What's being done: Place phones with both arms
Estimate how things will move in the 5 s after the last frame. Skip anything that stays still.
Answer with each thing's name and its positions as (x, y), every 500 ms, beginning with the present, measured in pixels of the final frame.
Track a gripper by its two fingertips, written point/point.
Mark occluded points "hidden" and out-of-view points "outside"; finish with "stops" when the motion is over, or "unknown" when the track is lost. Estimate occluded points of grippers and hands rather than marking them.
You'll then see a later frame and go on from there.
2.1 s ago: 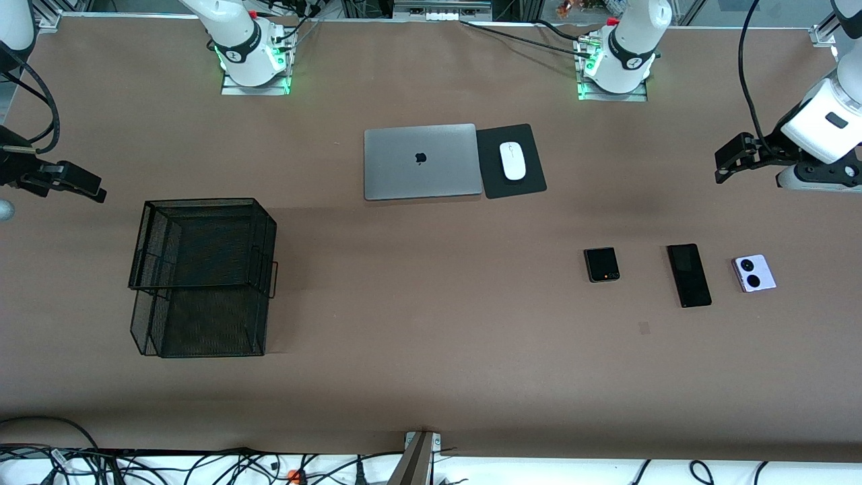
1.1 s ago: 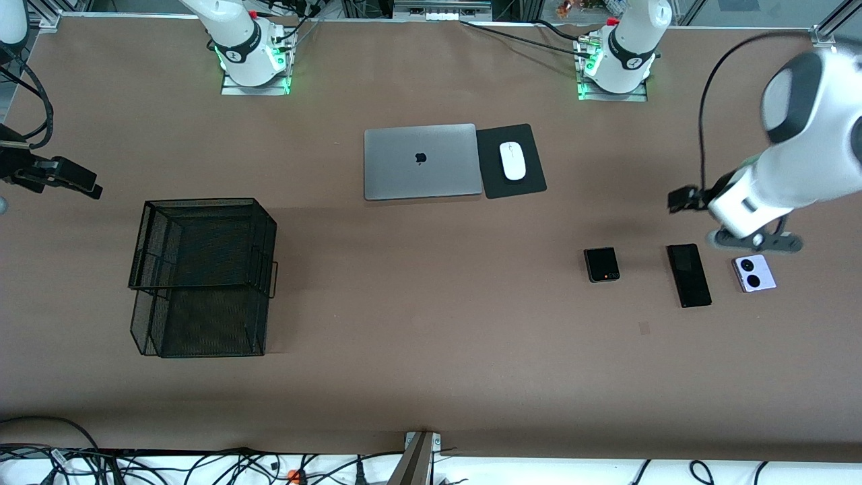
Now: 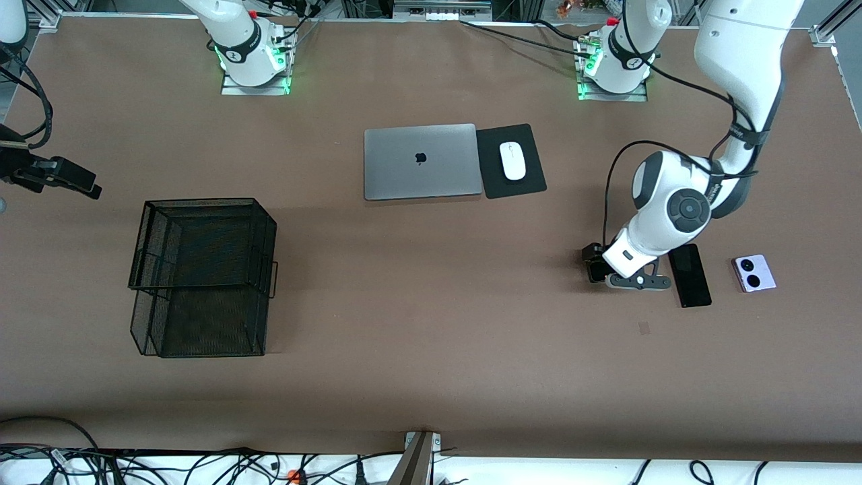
small black folded phone: (602, 264) (602, 264) (602, 264) (602, 264) (602, 264) (608, 265) (612, 265) hidden hidden (422, 251) hidden
robot's left gripper: (588, 261)/(623, 263) (582, 263)/(616, 264) (582, 265)/(616, 265) (583, 266)/(617, 265) (585, 266)/(613, 265) (594, 266)/(624, 265) (583, 263)/(618, 265) (483, 246)/(515, 252) (413, 246)/(443, 251) (401, 248)/(430, 253) (417, 249)/(454, 253)

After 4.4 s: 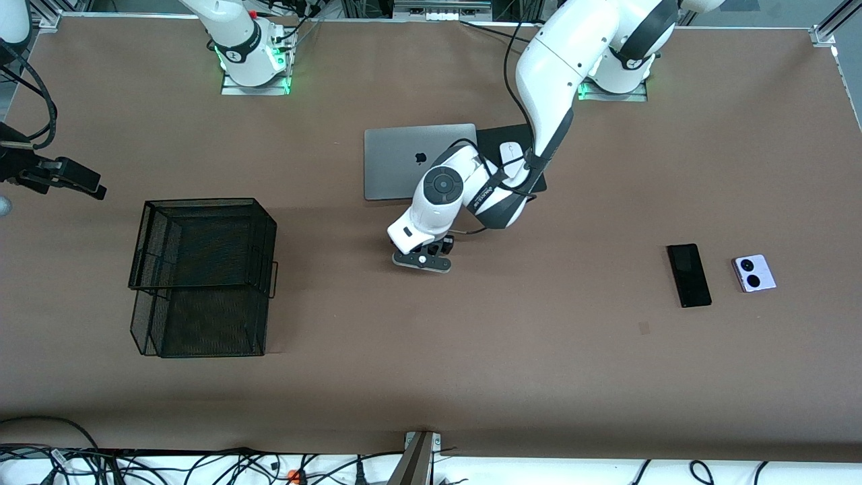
robot's left gripper: (402, 246)/(430, 251) (404, 249)/(440, 254) (487, 244)/(531, 246) (609, 234)/(660, 241) (677, 223)/(734, 224) (677, 220)/(734, 222) (691, 229)/(745, 228) (680, 260)/(725, 258) (683, 270)/(722, 268) (679, 274)/(715, 272) (680, 278)/(715, 275)
robot's right gripper: (49, 189)/(101, 195) (51, 190)/(102, 196) (89, 197)/(140, 202) (247, 231)/(293, 235) (376, 224)/(417, 232) (392, 239)/(427, 254) (398, 253)/(430, 269) (396, 252)/(429, 265) (399, 245)/(431, 257) stops

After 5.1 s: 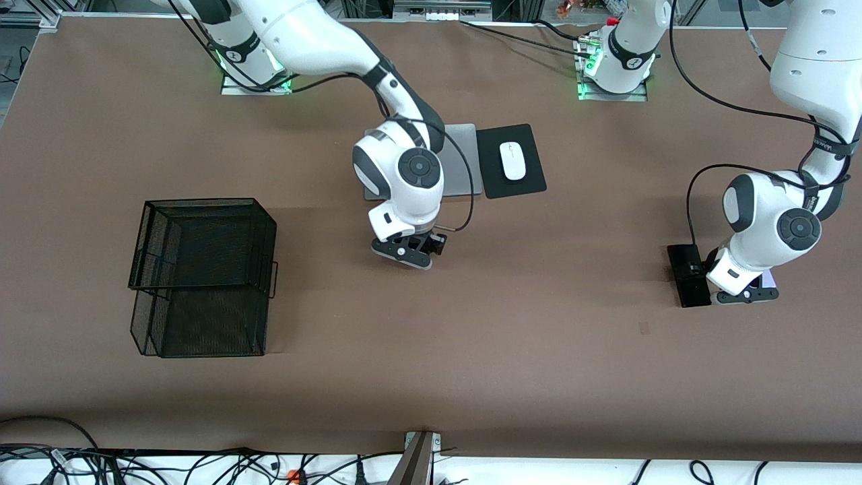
small black folded phone: (416, 247) (356, 239) (215, 235) (158, 244) (161, 252) stops
long black smartphone: (688, 275) (688, 275) (688, 275) (688, 275) (691, 268) (676, 265) (583, 252) (478, 246) (421, 242) (415, 240) (414, 240)
robot's left gripper: (680, 278)/(715, 275) (675, 279)/(709, 275) (673, 277)/(707, 274) (674, 277)/(701, 275) (671, 268)/(700, 267) (661, 265)/(694, 267) (570, 249)/(602, 255) (457, 245)/(488, 246) (404, 242)/(431, 240) (395, 240)/(427, 238) (422, 250)/(458, 244)
robot's right gripper: (397, 244)/(426, 254) (357, 228)/(392, 238) (209, 232)/(248, 236) (140, 243)/(175, 244) (151, 251)/(184, 253) (139, 249)/(178, 253) (124, 251)/(166, 255) (111, 239)/(158, 243) (145, 236)/(192, 243) stops

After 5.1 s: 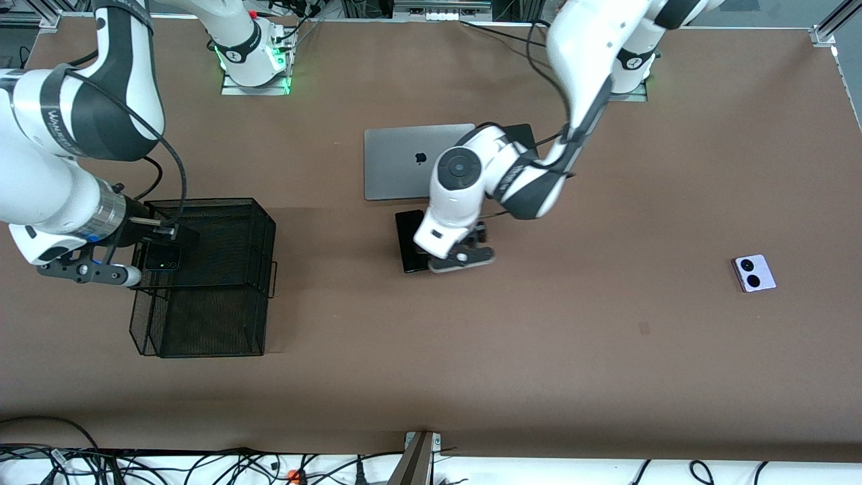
long black smartphone: (414, 240) (414, 240) (414, 240) (414, 240) (414, 240) (414, 240) (414, 240) (410, 241) (370, 239) (330, 236) (230, 241)
lilac folded phone: (754, 273) (754, 273) hidden (754, 273) (754, 273) (754, 273) (754, 273) (755, 274) (758, 275) (762, 277) (780, 279)
robot's left gripper: (431, 252)/(467, 245) (541, 265)/(584, 260) (655, 285)/(699, 276) (751, 296)/(792, 283) (749, 298)/(784, 290) (735, 285)/(770, 280) (741, 283)/(776, 279) (738, 277)/(772, 272) (736, 275)/(768, 271) (741, 277)/(771, 275) (760, 278)/(794, 278)
robot's right gripper: (147, 238)/(194, 245) (229, 255)/(274, 256) (360, 245)/(400, 243) (391, 236)/(429, 230) (396, 243)/(431, 236) (397, 241)/(430, 233) (399, 242)/(429, 235) (401, 242)/(428, 236) (401, 238)/(431, 232) (331, 228)/(368, 226) (204, 231)/(243, 233)

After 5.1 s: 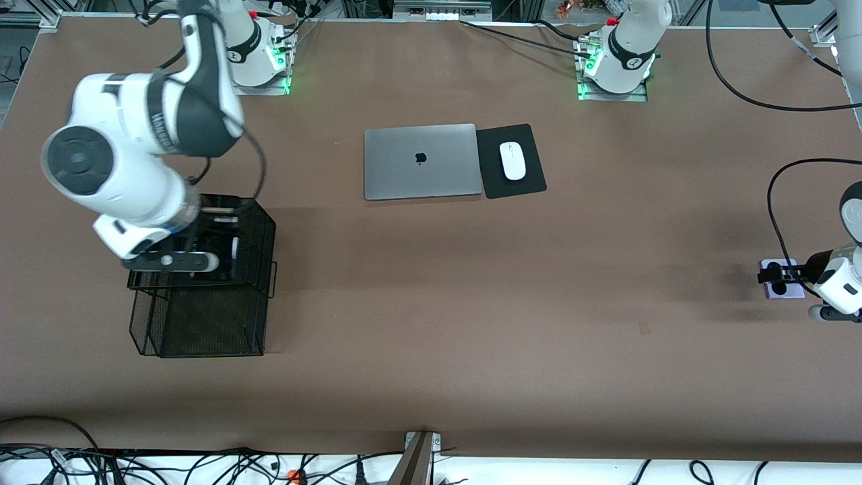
lilac folded phone: (783, 279) (728, 291) (606, 278) hidden hidden hidden hidden hidden (418, 248) stops
robot's left gripper: (760, 279)/(795, 279) (707, 287)/(746, 293) (579, 270)/(612, 280) (477, 266)/(509, 273) (418, 255)/(448, 259) (405, 250)/(435, 253) (400, 244)/(431, 247) (404, 247)/(440, 249) (497, 256)/(539, 259) (618, 253)/(665, 257) (692, 198)/(749, 201)
robot's right gripper: (198, 232)/(237, 233) (192, 247)/(226, 245) (197, 240)/(230, 239) (199, 237)/(231, 236) (198, 237)/(236, 237) (190, 242)/(230, 241) (174, 235)/(217, 238) (168, 236)/(211, 240) (197, 239)/(240, 245) (323, 236)/(364, 246) (402, 230)/(441, 237)

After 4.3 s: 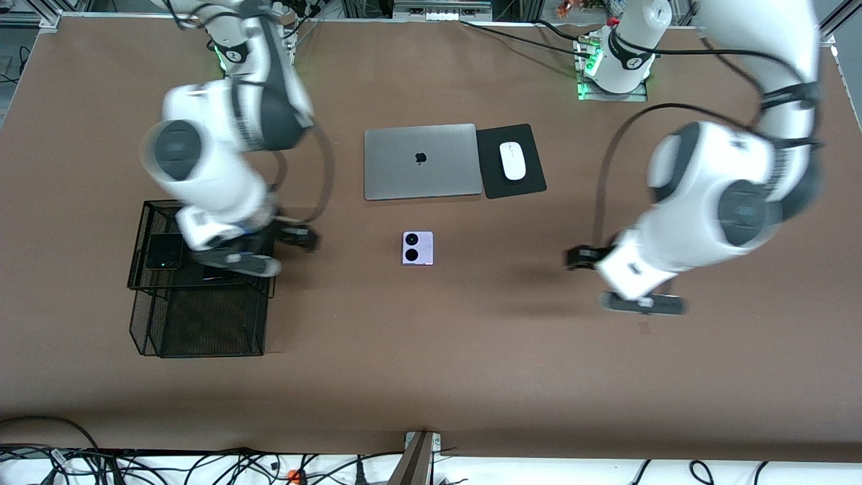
lilac folded phone: (418, 248) (418, 248) (418, 248) (418, 248) (418, 248) (418, 248) (415, 246) (401, 237) (367, 236) (281, 258) (196, 280)
robot's left gripper: (576, 264)/(621, 268) (661, 219)/(716, 223) (717, 186)/(776, 187) (725, 161)/(783, 163) (727, 166)/(784, 166) (724, 165)/(780, 165) stops
robot's right gripper: (272, 239)/(313, 248) (387, 231)/(427, 241) (400, 233)/(438, 237) (399, 241)/(435, 242) (396, 247)/(431, 249) (398, 249)/(432, 250) (404, 249)/(433, 250) (399, 243)/(432, 245) (348, 222)/(388, 224) (249, 233)/(293, 233) (154, 258)/(195, 254)

